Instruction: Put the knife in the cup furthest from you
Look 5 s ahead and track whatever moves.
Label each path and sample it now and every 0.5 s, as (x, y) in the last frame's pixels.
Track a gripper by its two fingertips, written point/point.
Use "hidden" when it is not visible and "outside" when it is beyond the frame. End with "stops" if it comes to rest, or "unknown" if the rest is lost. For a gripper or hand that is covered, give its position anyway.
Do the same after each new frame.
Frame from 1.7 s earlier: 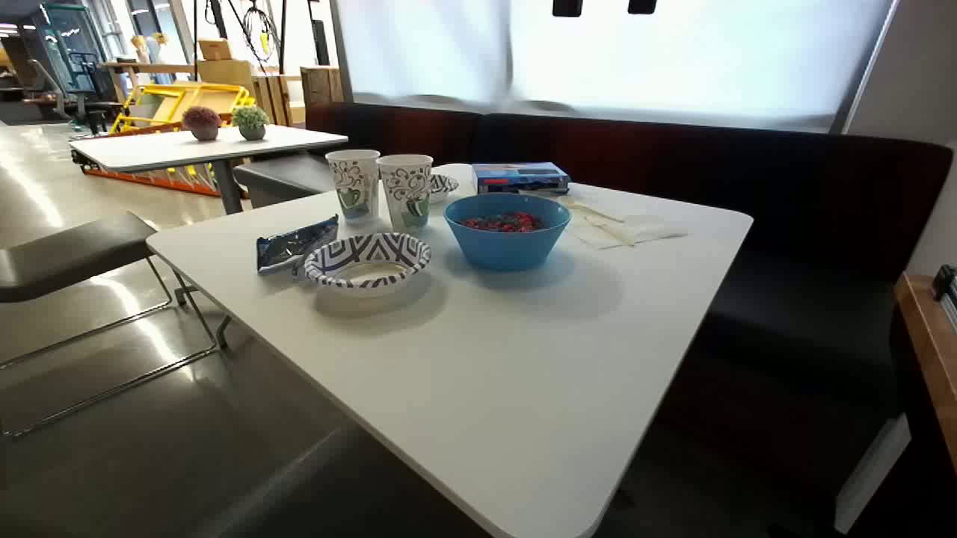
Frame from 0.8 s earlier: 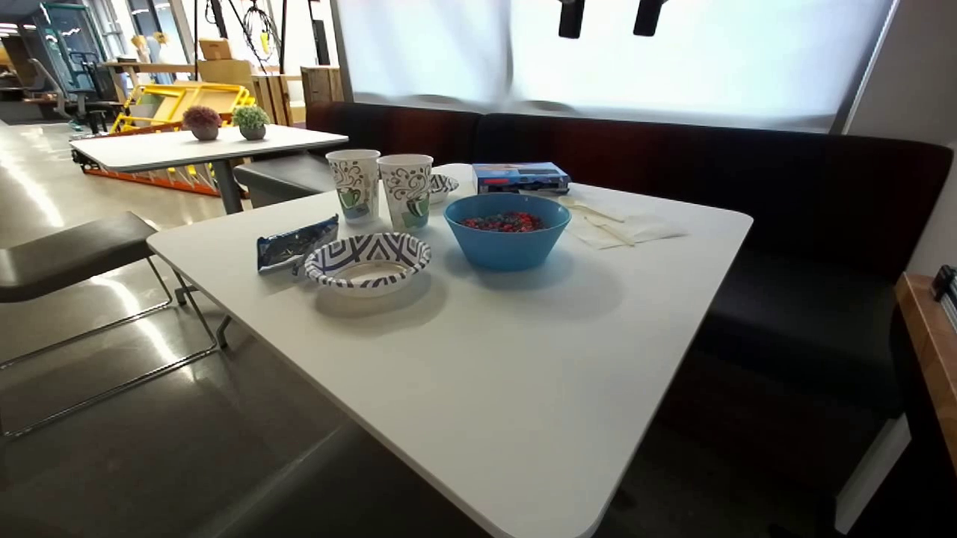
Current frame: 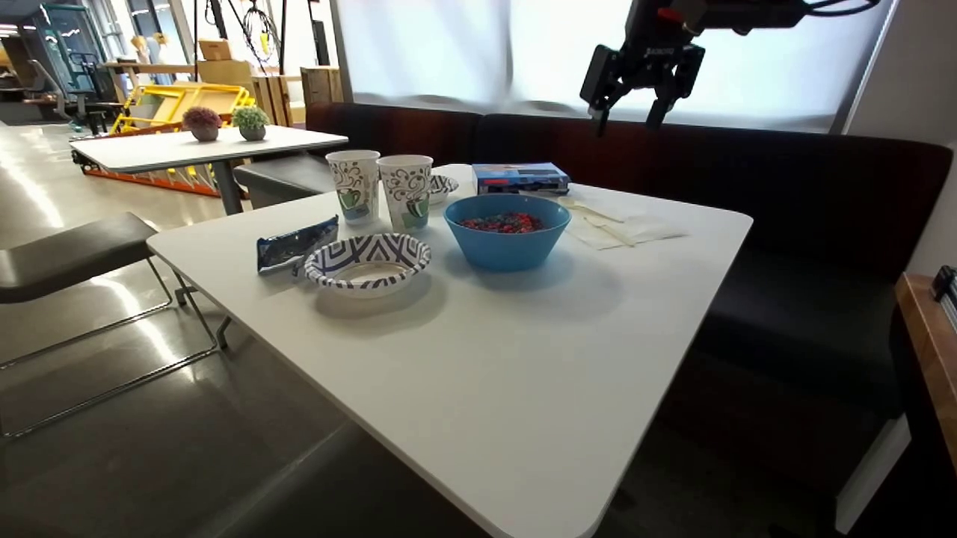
white plastic knife: (607, 232) (607, 232) (607, 232) (607, 232) (607, 232) (607, 232) (607, 232) (607, 232) (608, 232) (615, 228) (633, 211)
gripper: (648, 129)/(596, 137) (649, 139)/(599, 148) (652, 152)/(602, 160) (646, 175)/(599, 180) (648, 199)/(603, 205) (638, 217)/(604, 220) (626, 223)/(604, 225) (627, 228)/(607, 231) (622, 232)/(609, 233) (618, 233)/(612, 233) (630, 217)/(624, 218)

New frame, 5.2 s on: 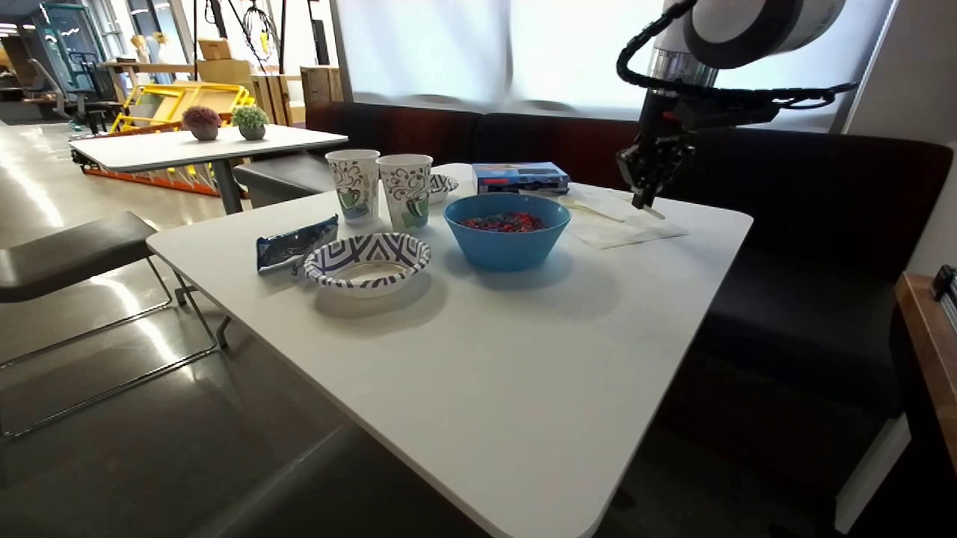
white plastic knife: (640, 205) (642, 188) (636, 159) (602, 110) (554, 62) (523, 38) (482, 40) (437, 43) (415, 46) (400, 48) (398, 48)
gripper: (644, 206)/(638, 207) (651, 182)/(646, 183) (644, 167)/(639, 169) (619, 106)/(616, 111) (557, 43)/(555, 51) (542, 34)/(540, 42) (482, 25)/(482, 34) (440, 27)/(444, 34) (416, 28)/(422, 33) (397, 32)/(403, 36) (397, 31)/(403, 36)

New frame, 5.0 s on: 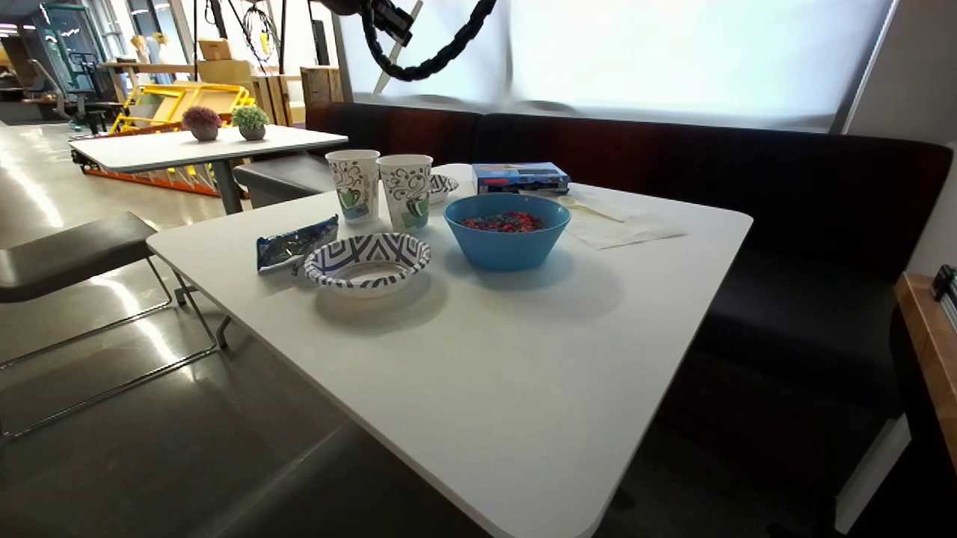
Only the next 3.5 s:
white plastic knife: (398, 48) (392, 72) (384, 93) (377, 112) (370, 149) (366, 178) stops
gripper: (397, 31)/(403, 36) (392, 55)/(398, 58) (381, 77)/(387, 79) (374, 98)/(380, 100) (367, 112)/(376, 114) (352, 91)/(388, 95) (390, 48)/(432, 40) (387, 51)/(420, 47)

